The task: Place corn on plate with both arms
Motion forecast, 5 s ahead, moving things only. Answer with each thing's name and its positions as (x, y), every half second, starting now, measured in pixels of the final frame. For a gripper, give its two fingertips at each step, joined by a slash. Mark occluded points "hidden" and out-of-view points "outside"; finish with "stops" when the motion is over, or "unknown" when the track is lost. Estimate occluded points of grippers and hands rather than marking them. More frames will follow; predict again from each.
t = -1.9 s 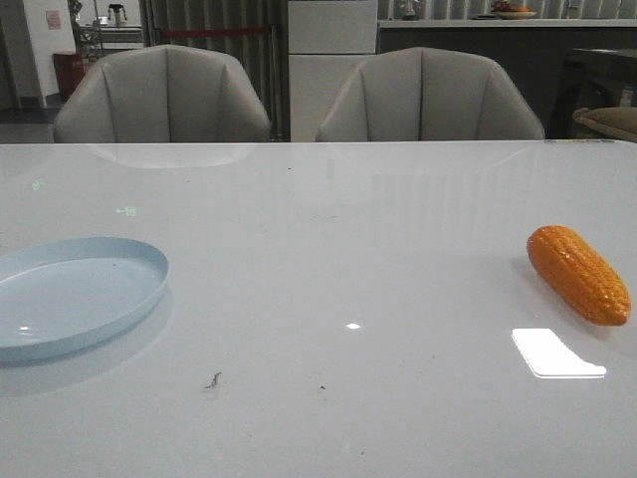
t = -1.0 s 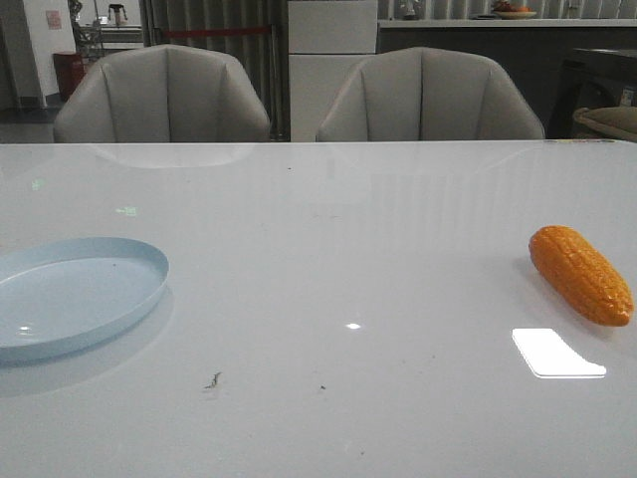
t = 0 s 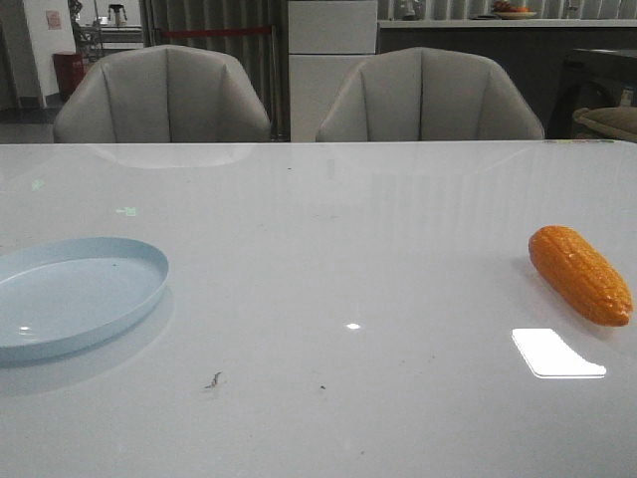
light blue plate: (62, 298) (62, 298) (62, 298) (62, 298) (62, 298) (62, 298) (62, 298) (69, 288) (83, 255) (161, 133) (274, 197)
robot's left gripper: outside outside outside outside outside outside/(6, 262) outside/(0, 299) outside outside (67, 105)/(79, 101) (204, 184)/(215, 182)

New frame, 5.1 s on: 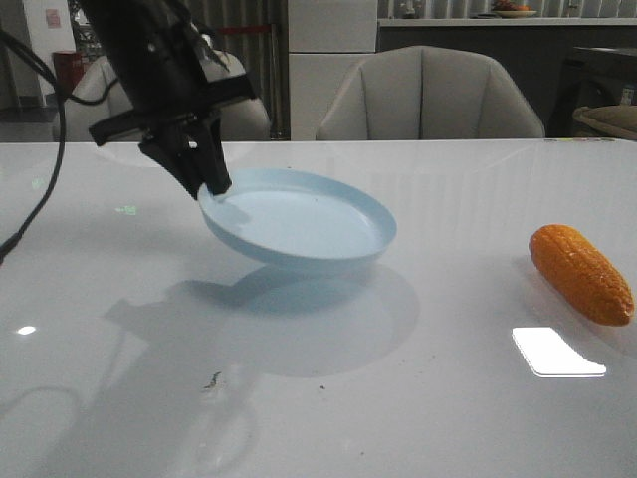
light blue plate: (298, 221) (313, 269) (315, 274) stops
orange corn cob: (580, 275) (580, 275) (580, 275) (580, 275) (580, 275) (580, 275) (580, 275) (580, 275) (563, 272) (469, 255) (375, 239)
robot's left gripper: (213, 212)/(224, 209) (227, 263)/(250, 257) (216, 206)/(250, 195) outside outside outside outside outside outside stops
robot's right gripper: outside outside outside outside outside outside (553, 202)/(623, 206) (516, 274)/(582, 276) (527, 292)/(577, 292) (444, 125)/(487, 124) (262, 150)/(307, 144)

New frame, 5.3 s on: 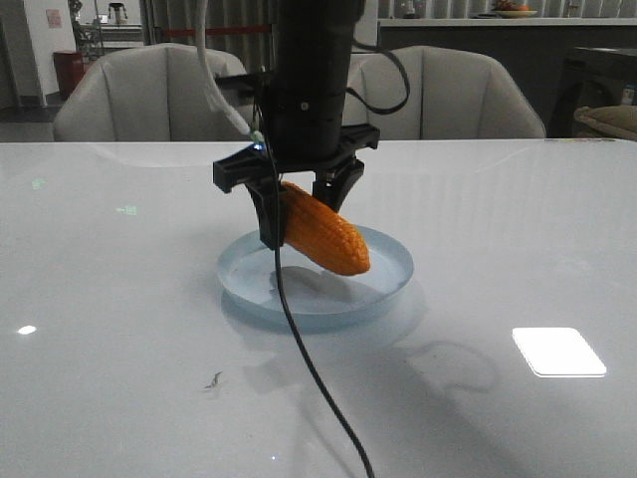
orange corn cob: (316, 228) (320, 258) stops
robot's right gripper: (271, 253)/(313, 239) (275, 271)/(324, 251) outside outside stops

